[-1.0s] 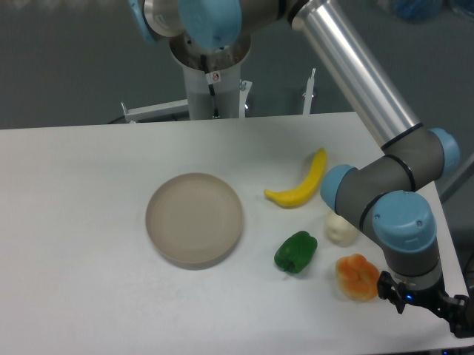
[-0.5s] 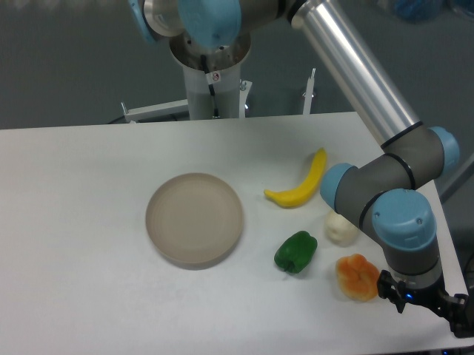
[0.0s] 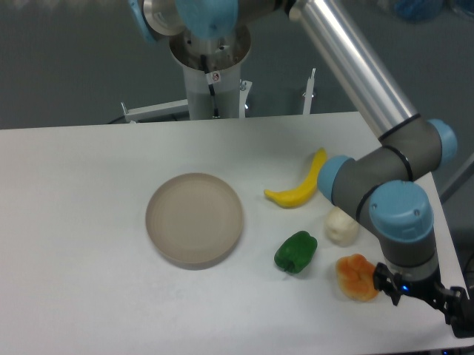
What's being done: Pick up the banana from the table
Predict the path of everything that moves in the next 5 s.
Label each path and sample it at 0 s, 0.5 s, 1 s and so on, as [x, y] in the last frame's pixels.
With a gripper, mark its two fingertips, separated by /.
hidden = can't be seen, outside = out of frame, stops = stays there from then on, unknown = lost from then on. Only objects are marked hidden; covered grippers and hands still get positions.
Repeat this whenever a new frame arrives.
yellow banana: [302, 185] [302, 185] [302, 185] [302, 185] [302, 185] [302, 185] [301, 185] [300, 184] [308, 187] [324, 195] [335, 207]
gripper: [452, 323]/[401, 304] [425, 255]/[379, 237] [395, 186]/[356, 167] [369, 173]/[335, 155] [341, 169]/[309, 152] [332, 170]/[300, 154] [330, 176]/[299, 161] [320, 176]/[307, 170] [323, 176]/[315, 172] [348, 184]/[339, 180] [362, 201]/[352, 196]

